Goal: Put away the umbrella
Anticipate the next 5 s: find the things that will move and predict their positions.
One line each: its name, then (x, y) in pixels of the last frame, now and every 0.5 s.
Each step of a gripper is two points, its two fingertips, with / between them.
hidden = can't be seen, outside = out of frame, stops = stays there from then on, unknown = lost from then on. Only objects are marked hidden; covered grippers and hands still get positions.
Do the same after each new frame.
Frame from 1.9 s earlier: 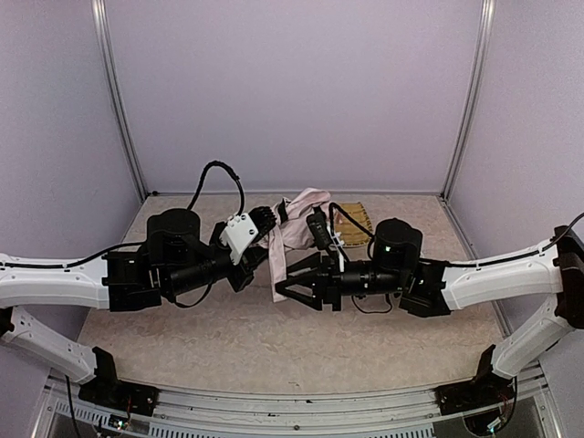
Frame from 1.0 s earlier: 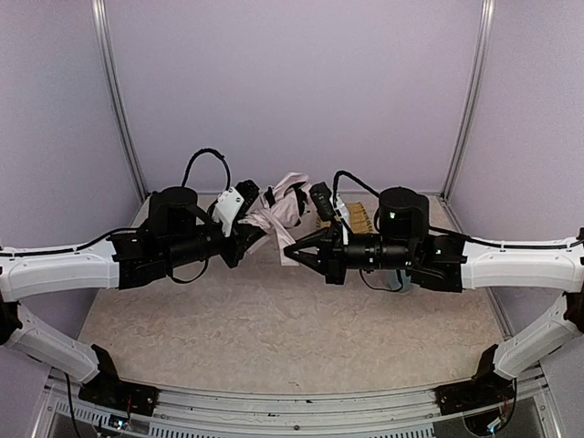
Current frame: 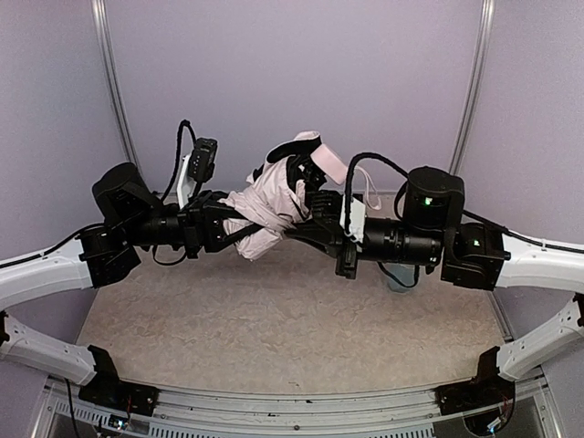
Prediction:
pink folding umbrella: (284, 191) (296, 199) (308, 206) (307, 203) (268, 188) (267, 186) (272, 202) (285, 250) (297, 299) (304, 317) (307, 327)
robot's left gripper: (266, 214)/(264, 218) (282, 208)/(279, 214) (292, 235)/(290, 241) (291, 232)/(289, 238) (254, 217)/(252, 224) (250, 203)/(256, 208) (241, 202)/(248, 208) (247, 205)/(253, 211) (273, 289)/(276, 293) (291, 328)/(294, 336) (278, 302)/(283, 333)
robot's right gripper: (289, 229)/(289, 229) (293, 208)/(293, 208) (287, 221)/(295, 205) (295, 226)/(308, 202) (331, 254)/(344, 218) (314, 251)/(320, 231) (273, 260)/(276, 243) (261, 257)/(261, 256) (291, 261)/(291, 261) (295, 307)/(295, 307) (298, 307)/(298, 307)

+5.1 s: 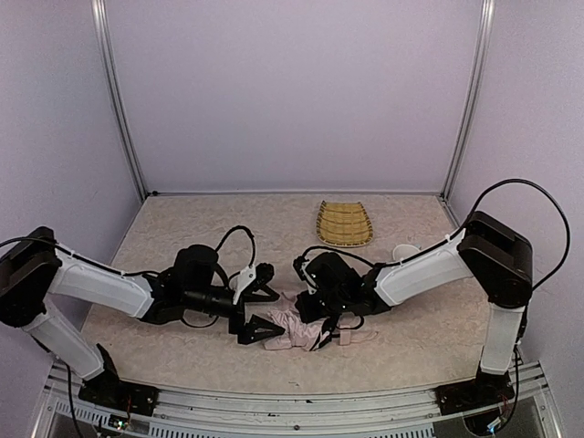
pink folding umbrella: (307, 327) (306, 327) (310, 325) (313, 316) (311, 296) (298, 263) (285, 224) (293, 210) (306, 213) (326, 224) (337, 236)
robot's left gripper: (279, 299)/(283, 332) (281, 314)/(281, 355) (287, 329)/(287, 341) (292, 323)/(293, 334) (288, 309)/(291, 317) (284, 280)/(288, 284) (269, 244)/(268, 246) (274, 241)/(273, 246) (284, 248)/(282, 257) (298, 260)/(294, 271) (311, 271)/(307, 283)
robot's right gripper: (298, 307)/(298, 307) (298, 306)/(298, 306) (298, 306)/(298, 306) (301, 267)/(301, 267) (308, 277)/(308, 277) (296, 281)/(296, 281) (294, 266)/(294, 266) (302, 241)/(302, 241) (301, 242)/(301, 241) (309, 253)/(309, 252) (317, 265)/(320, 251)

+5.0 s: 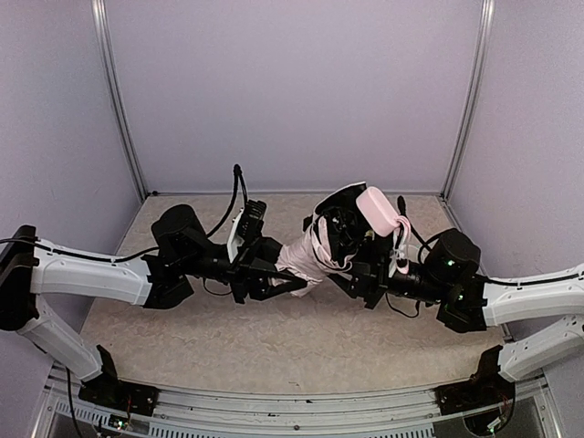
pink folding umbrella: (338, 236) (339, 230) (344, 287) (309, 295) (312, 302) (314, 308) (316, 314) (316, 313) (269, 245) (232, 223) (227, 268)
robot's left gripper: (311, 270)/(307, 282) (314, 264)/(310, 276) (306, 302)/(307, 315) (273, 305)/(279, 320) (230, 235)/(255, 265) (202, 243)/(230, 253) (206, 246)/(233, 256) (207, 247)/(234, 258) (168, 224)/(199, 227) (122, 181)/(155, 174) (143, 188)/(176, 187)
robot's right gripper: (317, 265)/(320, 250) (318, 255)/(324, 236) (323, 226)/(334, 207) (411, 213)/(431, 201) (319, 254)/(333, 231) (267, 335)/(277, 302) (284, 325)/(289, 308) (295, 335)/(301, 310) (247, 276)/(251, 265) (196, 136)/(205, 124) (214, 285)/(219, 276)

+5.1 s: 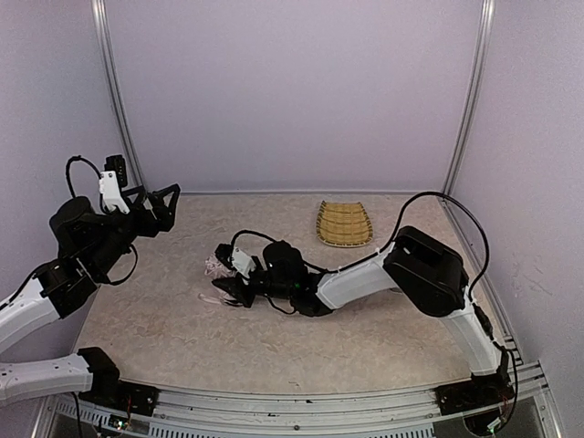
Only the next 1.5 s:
pink folding umbrella: (226, 276) (240, 228) (259, 275) (278, 321)
robot's left gripper: (144, 188)/(177, 187) (144, 194)/(176, 194) (165, 207)/(197, 209) (176, 220)/(208, 222)
robot's right gripper: (215, 282)/(220, 273) (227, 219)/(235, 212) (265, 274)/(293, 273) (362, 150)/(392, 150)

